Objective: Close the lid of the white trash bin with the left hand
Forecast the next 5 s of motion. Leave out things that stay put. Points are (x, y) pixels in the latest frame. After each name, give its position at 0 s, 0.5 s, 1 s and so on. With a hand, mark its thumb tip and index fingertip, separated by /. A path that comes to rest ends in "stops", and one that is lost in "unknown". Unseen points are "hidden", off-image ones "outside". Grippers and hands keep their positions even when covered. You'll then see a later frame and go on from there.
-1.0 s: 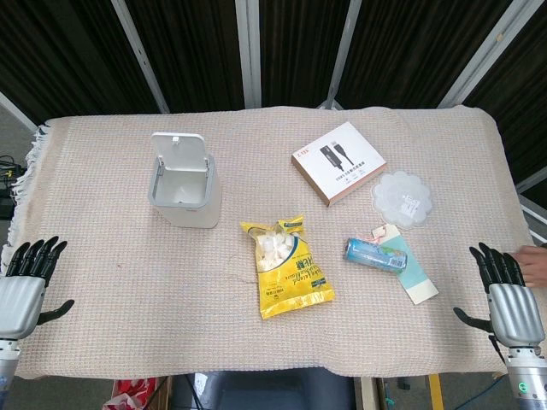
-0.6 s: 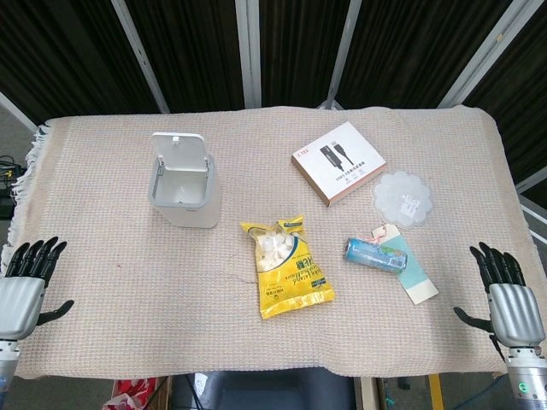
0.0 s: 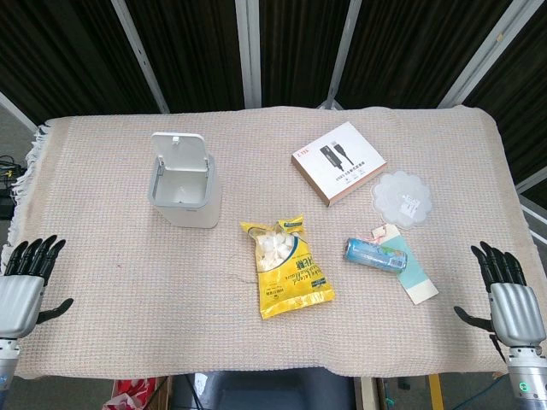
white trash bin lid: (180, 151) (180, 151) (180, 151) (180, 151) (180, 152) (179, 156) (179, 168) (181, 179) stops
left robot hand: (72, 300)/(64, 241) (60, 260)/(48, 208) (73, 197)/(77, 154) (119, 158)/(126, 121) (149, 153)/(157, 123) (155, 160)/(166, 143) (141, 181)/(155, 167) (149, 198)/(163, 184) (151, 203)/(165, 189) (151, 203)/(165, 189) (157, 197)/(169, 172)

